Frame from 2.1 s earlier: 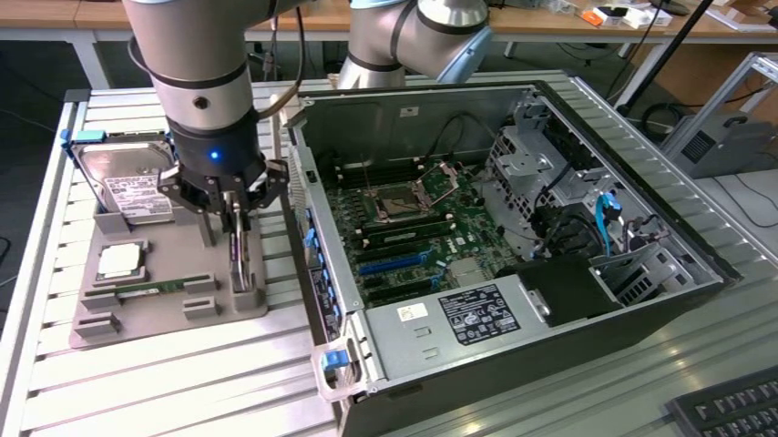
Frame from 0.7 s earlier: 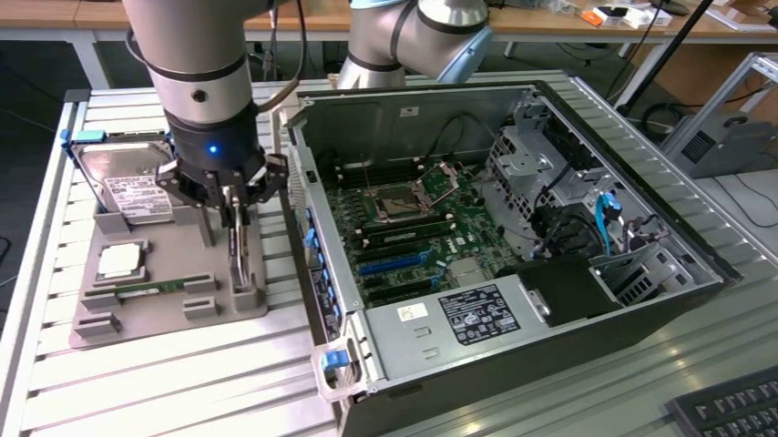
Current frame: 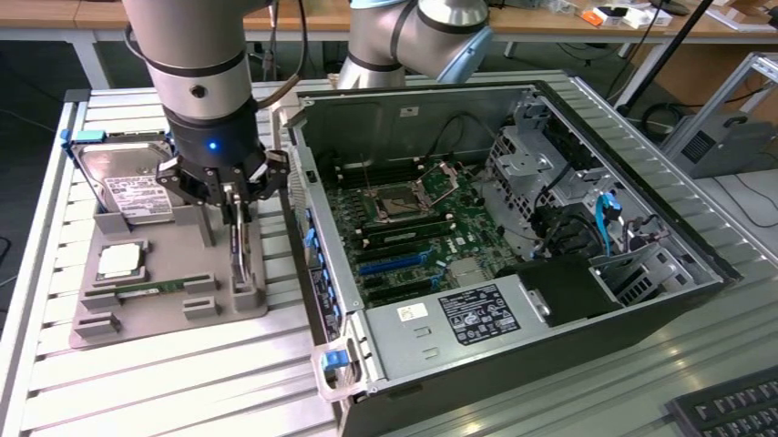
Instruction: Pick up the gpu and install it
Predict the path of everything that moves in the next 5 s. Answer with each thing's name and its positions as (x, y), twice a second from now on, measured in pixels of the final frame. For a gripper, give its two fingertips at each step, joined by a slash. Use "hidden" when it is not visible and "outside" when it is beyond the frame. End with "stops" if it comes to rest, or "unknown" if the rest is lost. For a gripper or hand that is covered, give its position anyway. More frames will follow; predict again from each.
graphics card with metal bracket: (239, 232) (239, 230) (239, 229) (239, 227) (238, 225) (238, 222) (237, 219) (237, 217) (237, 214) stops
black two-finger gripper: (226, 225)/(247, 222) (225, 222)/(247, 220) (225, 220)/(247, 218) (224, 218)/(246, 216) (224, 216)/(246, 214) (224, 213)/(246, 211) (223, 210)/(245, 208) (223, 208)/(245, 206) stops

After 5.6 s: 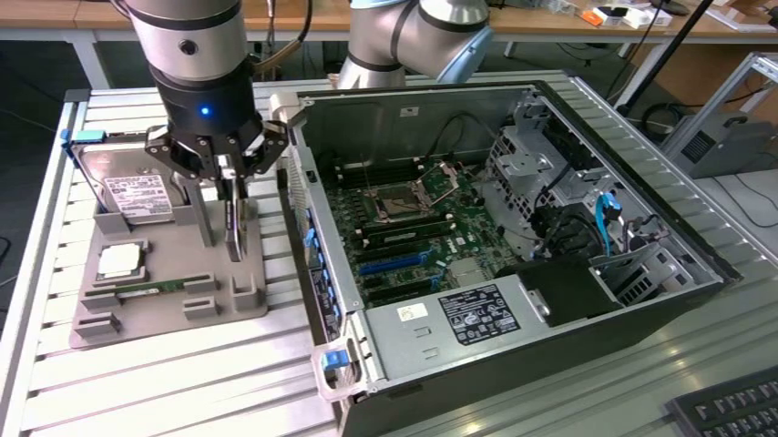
graphics card with metal bracket: (235, 208) (234, 206) (234, 204) (234, 201) (233, 199) (233, 197) (232, 195) (231, 193) (231, 191) stops
black two-finger gripper: (221, 200)/(243, 198) (221, 198)/(243, 196) (220, 196)/(242, 194) (219, 194)/(242, 192) (219, 192)/(242, 190) (218, 190)/(242, 187) (218, 188)/(242, 185) (218, 186)/(241, 183) (217, 184)/(241, 182) stops

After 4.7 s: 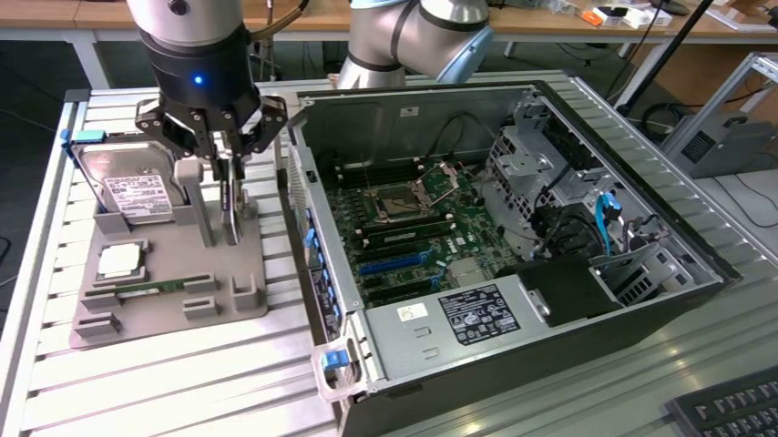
graphics card with metal bracket: (231, 188) (230, 184) (230, 181) (229, 179) (229, 177) (228, 174) (227, 171) (227, 169) (227, 166) (226, 163) (226, 160)
black two-finger gripper: (216, 181)/(241, 178) (216, 177)/(240, 175) (215, 174)/(239, 172) (215, 172)/(239, 169) (214, 169)/(238, 167) (214, 166)/(238, 164) (213, 164)/(238, 161) (213, 162)/(238, 159) (212, 159)/(237, 157) (212, 156)/(237, 154) (211, 153)/(236, 151)

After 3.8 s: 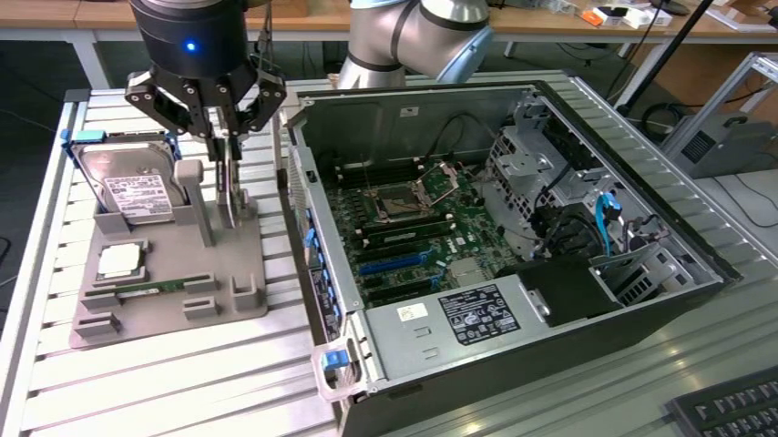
graphics card with metal bracket: (227, 168) (227, 164) (226, 161) (225, 158) (225, 156) (225, 153) (224, 151) (224, 149) (224, 147) stops
black two-finger gripper: (213, 160)/(237, 158) (212, 157)/(237, 155) (211, 154)/(236, 152) (211, 151)/(236, 149) (210, 148)/(236, 146) (210, 146)/(235, 144) (209, 144)/(235, 142) (208, 142)/(235, 139) (208, 140)/(235, 137) stops

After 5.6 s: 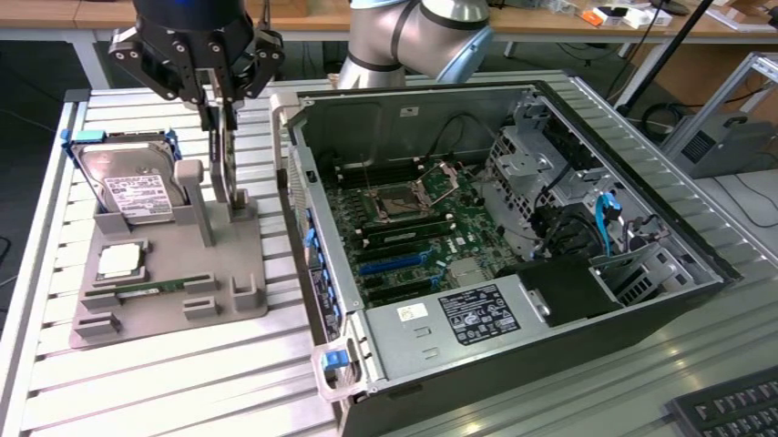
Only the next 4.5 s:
graphics card with metal bracket: (221, 140) (221, 137) (221, 135) (220, 132) (220, 130) (220, 128) (219, 127) stops
black two-finger gripper: (205, 131)/(232, 129) (205, 129)/(232, 126) (205, 126)/(232, 124) (204, 124)/(231, 121) (204, 122)/(231, 119) (203, 120)/(231, 118) (203, 118)/(230, 117) stops

